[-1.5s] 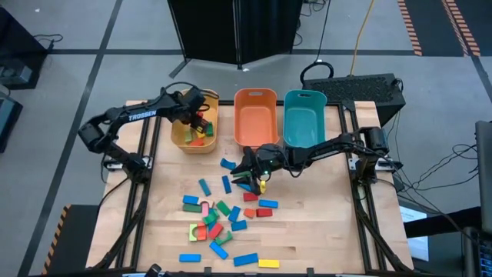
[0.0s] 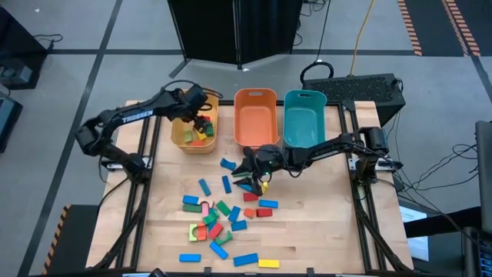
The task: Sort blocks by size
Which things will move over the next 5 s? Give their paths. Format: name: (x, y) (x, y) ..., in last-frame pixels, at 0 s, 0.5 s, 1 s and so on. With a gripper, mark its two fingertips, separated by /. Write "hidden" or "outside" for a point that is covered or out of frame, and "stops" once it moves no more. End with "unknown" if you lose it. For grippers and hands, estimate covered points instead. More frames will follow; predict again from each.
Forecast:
green arch block: (211, 217) (211, 217) (211, 217) (211, 217) (211, 217) (211, 217) (212, 217) (215, 216) (218, 215) (219, 209) (221, 200)
long blue block: (212, 219) (212, 219) (212, 219) (212, 219) (212, 219) (212, 219) (214, 218) (218, 217) (221, 215) stops
robot's left gripper: (191, 113)/(201, 122) (198, 128)/(207, 139) (201, 154)/(207, 168) (199, 172)/(204, 188) (199, 187)/(203, 203) (200, 203)/(201, 219) (203, 204)/(204, 220) (207, 203)/(208, 219) (208, 201)/(209, 217) (205, 197)/(207, 212) (207, 189)/(212, 204)
robot's right gripper: (233, 183)/(232, 175) (229, 198)/(226, 187) (225, 210)/(220, 198) (220, 216)/(215, 204) (219, 217)/(213, 205) (216, 218)/(210, 206) (218, 218)/(212, 206) (219, 221)/(213, 210) (219, 218)/(216, 212) (219, 213)/(217, 207) (224, 201)/(221, 195)

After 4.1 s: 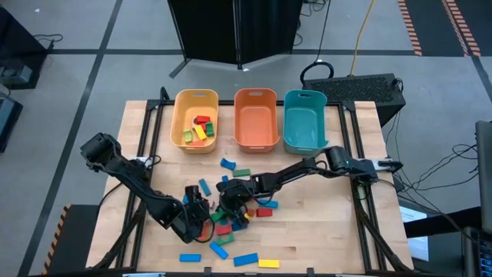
green arch block: (218, 215) (219, 207) (221, 197) (230, 183) (239, 178) (241, 177) (241, 178) (241, 181) (220, 152) (204, 129) hidden
robot's left gripper: (208, 201)/(209, 216) (206, 196)/(208, 212) (207, 186)/(213, 200) (214, 181)/(221, 193) (232, 175)/(236, 185) (237, 177)/(241, 187) (240, 178)/(241, 187) (240, 181)/(241, 186) (223, 155)/(225, 159) (197, 125)/(202, 129) (192, 121)/(196, 124)
robot's right gripper: (219, 217)/(216, 211) (220, 211)/(217, 205) (225, 198)/(223, 192) (230, 184)/(230, 177) (241, 181)/(241, 174) (240, 181)/(240, 174) (239, 181)/(240, 174) (239, 180)/(240, 170) (240, 177)/(243, 164) stops

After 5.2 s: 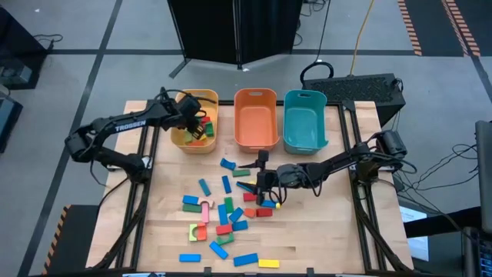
robot's left gripper: (191, 120)/(195, 124) (192, 118)/(197, 123) (197, 111)/(205, 118) (196, 123)/(202, 133) (192, 139)/(198, 149) (192, 149)/(198, 159) (195, 150)/(201, 160) (195, 150)/(201, 160) (196, 150)/(202, 160) (195, 150)/(201, 161) (195, 153)/(200, 164)
robot's right gripper: (237, 181)/(239, 167) (235, 180)/(236, 167) (233, 190)/(232, 177) (220, 201)/(218, 188) (212, 206)/(212, 193) (210, 209)/(211, 191) (209, 208)/(211, 191) (209, 207)/(211, 192) (210, 204)/(211, 198) stops

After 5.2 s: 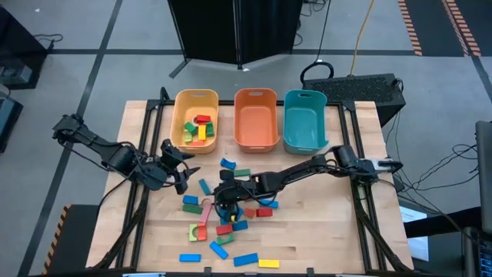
natural wood arch block: (208, 199) (218, 192) (228, 185) (230, 185) (230, 188) (229, 189) (221, 170) (212, 151) (203, 131) (198, 117) hidden
robot's left gripper: (196, 156)/(201, 168) (201, 167)/(205, 180) (217, 180)/(217, 193) (225, 183)/(224, 195) (226, 182)/(225, 194) (226, 183)/(225, 192) (226, 183)/(226, 190) (215, 161)/(217, 168) (196, 127)/(201, 133) (191, 120)/(196, 124) (188, 124)/(193, 128)
robot's right gripper: (212, 202)/(211, 195) (224, 190)/(224, 183) (235, 186)/(235, 180) (236, 191)/(235, 185) (236, 192)/(235, 186) (234, 191)/(233, 186) (233, 189)/(232, 182) (231, 177)/(233, 165) (233, 178)/(236, 166) (236, 180)/(239, 168) (238, 181)/(240, 169)

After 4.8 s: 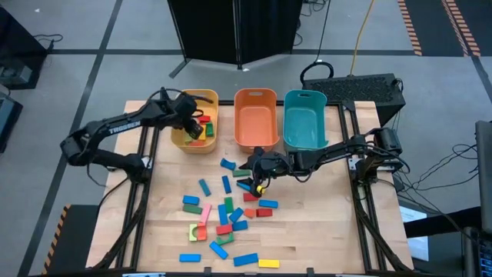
dark green long block: (192, 209) (192, 209) (192, 209) (192, 209) (192, 209) (192, 209) (192, 212) (193, 215) stops
robot's left gripper: (189, 121)/(194, 125) (186, 123)/(195, 130) (189, 112)/(199, 123) (195, 146)/(199, 161) (194, 178)/(196, 193) (196, 192)/(196, 208) (192, 192)/(192, 206) (191, 194)/(191, 205) (192, 197)/(192, 204) (192, 196)/(192, 203) (196, 191)/(196, 198)

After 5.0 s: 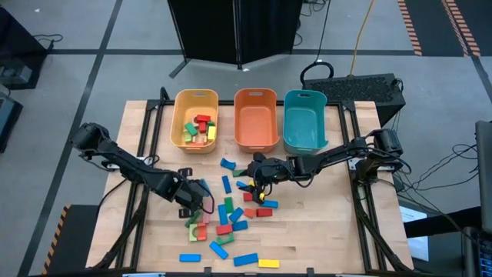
short blue block: hidden hidden (198, 143) hidden hidden hidden hidden hidden hidden (202, 129) (202, 130)
robot's left gripper: (196, 191)/(196, 198) (198, 177)/(199, 185) (196, 142)/(200, 148) (189, 123)/(195, 127) (192, 120)/(197, 124) (195, 121)/(200, 125) (195, 122)/(201, 126) (195, 122)/(200, 126) (196, 123)/(201, 128) (197, 123)/(205, 131) (203, 143)/(209, 154)

